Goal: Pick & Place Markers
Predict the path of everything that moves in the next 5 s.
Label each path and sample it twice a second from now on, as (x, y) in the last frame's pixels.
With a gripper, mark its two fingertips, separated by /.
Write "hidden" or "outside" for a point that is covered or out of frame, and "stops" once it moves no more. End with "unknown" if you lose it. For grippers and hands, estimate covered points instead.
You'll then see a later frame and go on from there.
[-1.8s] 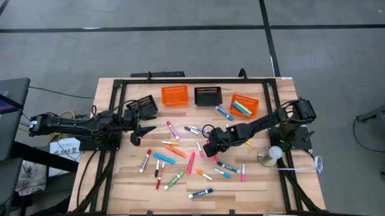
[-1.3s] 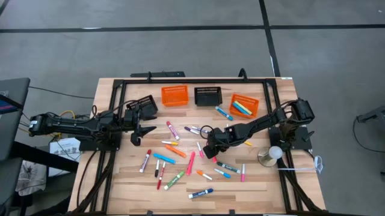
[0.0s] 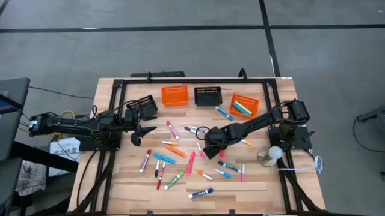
pink highlighter: (217, 148) (215, 148) (205, 145) (222, 127) (223, 127) (220, 124) (236, 104) (243, 101) (243, 105) stops
robot's right gripper: (214, 150)/(217, 147) (213, 149)/(214, 148) (204, 145)/(206, 144) (223, 127)/(224, 126) (222, 131)/(222, 130) (220, 125)/(218, 124) (237, 96)/(238, 94) (241, 104)/(242, 102) (241, 107)/(243, 106) (240, 106)/(242, 104) (238, 104)/(242, 100)

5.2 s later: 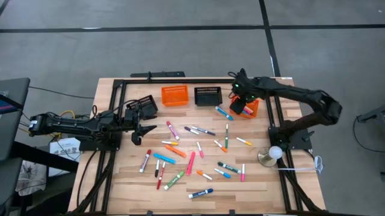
robot's left gripper: (157, 117)/(157, 126) (157, 117)/(157, 126) (164, 124)/(163, 133) (174, 133)/(172, 142) (179, 133)/(179, 141) (180, 129)/(181, 133) (193, 135)/(196, 137) (189, 140)/(195, 139) (180, 151)/(186, 148) (165, 162)/(173, 158) (161, 163)/(169, 158)
robot's right gripper: (237, 103)/(240, 99) (237, 115)/(239, 112) (236, 119)/(237, 116) (235, 125)/(236, 122) stops

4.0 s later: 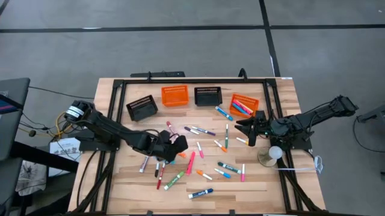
robot's left gripper: (180, 151)/(186, 148) (165, 162)/(173, 158) (161, 163)/(169, 158) (162, 161)/(170, 156) (161, 161)/(169, 156) (160, 160)/(167, 155) (160, 157)/(167, 152) (159, 152)/(166, 148) (163, 154)/(171, 149) (165, 156)/(173, 151) (165, 156)/(173, 152)

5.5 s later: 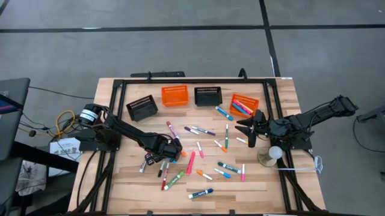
blue highlighter: (166, 155) (166, 155) (166, 156) (165, 157) (165, 153) (163, 143) (172, 129) (191, 119) (197, 116) (203, 115) (205, 115)
robot's left gripper: (165, 156)/(173, 152) (164, 157)/(172, 153) (164, 156)/(169, 154) (164, 155)/(166, 154) (163, 153)/(166, 151) (161, 143)/(164, 142) (176, 125)/(178, 125) (193, 117)/(195, 118) (197, 112)/(199, 113) (206, 112)/(208, 114) (207, 112)/(208, 114)
robot's right gripper: (235, 126)/(236, 122) (235, 127)/(236, 123) (235, 127)/(236, 123) (235, 127)/(236, 123) (235, 127)/(236, 123) (235, 127)/(236, 123) (235, 127)/(236, 123) (235, 128)/(236, 124) (229, 130)/(229, 126) (219, 126)/(218, 121) (209, 123)/(208, 118)

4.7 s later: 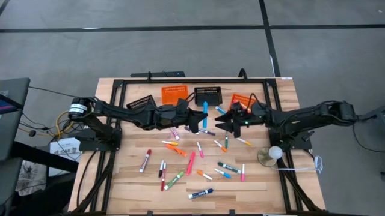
blue highlighter: (205, 115) (205, 115) (205, 114) (205, 114) (205, 114) (205, 114) (205, 114) (205, 114) (206, 114) (213, 106) (232, 100)
robot's right gripper: (215, 125)/(214, 119) (208, 124)/(207, 118) (207, 121)/(207, 115) (207, 121)/(206, 115) (200, 123)/(199, 117) (202, 120)/(201, 114) (202, 118)/(201, 116) (202, 118)/(202, 117) (203, 117)/(203, 116) (210, 110)/(210, 109) (230, 102)/(231, 101)

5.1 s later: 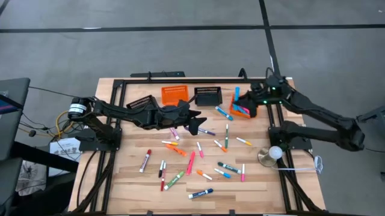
blue highlighter: (236, 98) (244, 101) (248, 100) (246, 101) stops
robot's left gripper: (202, 112)/(207, 118) (202, 112)/(207, 118) (202, 112)/(207, 118) (202, 113)/(207, 118) (202, 113)/(207, 118) (202, 112)/(207, 119) (202, 113)/(207, 119) (202, 114)/(207, 120) (202, 114)/(207, 120) (203, 119)/(207, 126) (203, 123)/(207, 131)
robot's right gripper: (234, 102)/(234, 101) (242, 103)/(243, 102) (246, 104)/(247, 102) (247, 104)/(248, 103) (247, 105)/(247, 103) (246, 107)/(247, 105) (245, 107)/(246, 104) (245, 108)/(248, 102) (241, 111)/(243, 105) (238, 125)/(238, 118) (247, 121)/(248, 114)

